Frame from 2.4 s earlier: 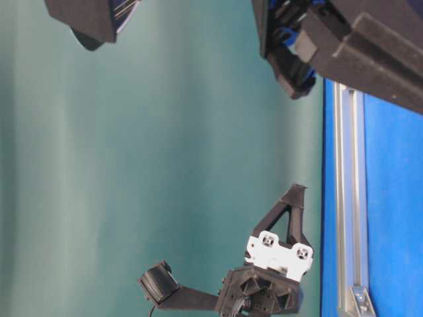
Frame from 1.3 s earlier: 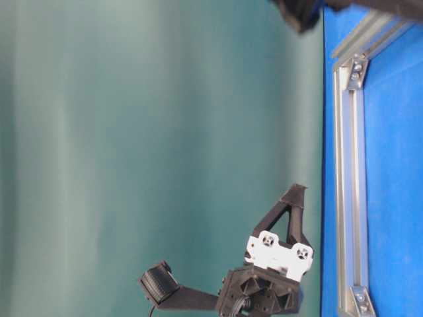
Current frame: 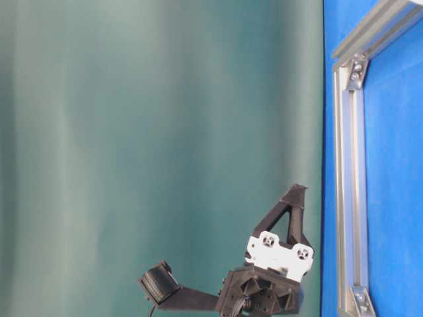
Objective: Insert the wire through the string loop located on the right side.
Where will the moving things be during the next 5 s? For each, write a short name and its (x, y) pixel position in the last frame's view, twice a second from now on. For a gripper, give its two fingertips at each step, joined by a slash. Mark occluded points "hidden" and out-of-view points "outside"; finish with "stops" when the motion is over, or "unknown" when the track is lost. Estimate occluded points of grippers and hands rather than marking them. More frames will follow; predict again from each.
left gripper: (303, 186)/(301, 186) (303, 186)/(301, 186) (303, 186)/(301, 186) (303, 186)/(301, 186) (303, 186)/(301, 186) (303, 186)/(301, 186) (303, 186)/(301, 186) (303, 186)/(301, 186) (307, 185)/(305, 184) (330, 176)/(327, 175) (351, 160)/(348, 159)

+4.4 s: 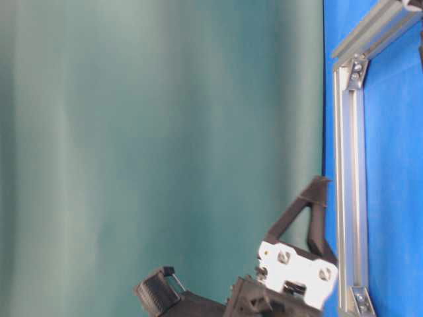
left gripper: (327, 179)/(324, 178) (347, 162)/(344, 162) (368, 146)/(365, 145) (381, 87)/(377, 86) (394, 68)/(389, 68) (410, 59)/(385, 78) (421, 47)/(400, 73) (422, 45)/(419, 67) (422, 47)/(422, 60) (422, 49)/(422, 53) (422, 48)/(422, 52)

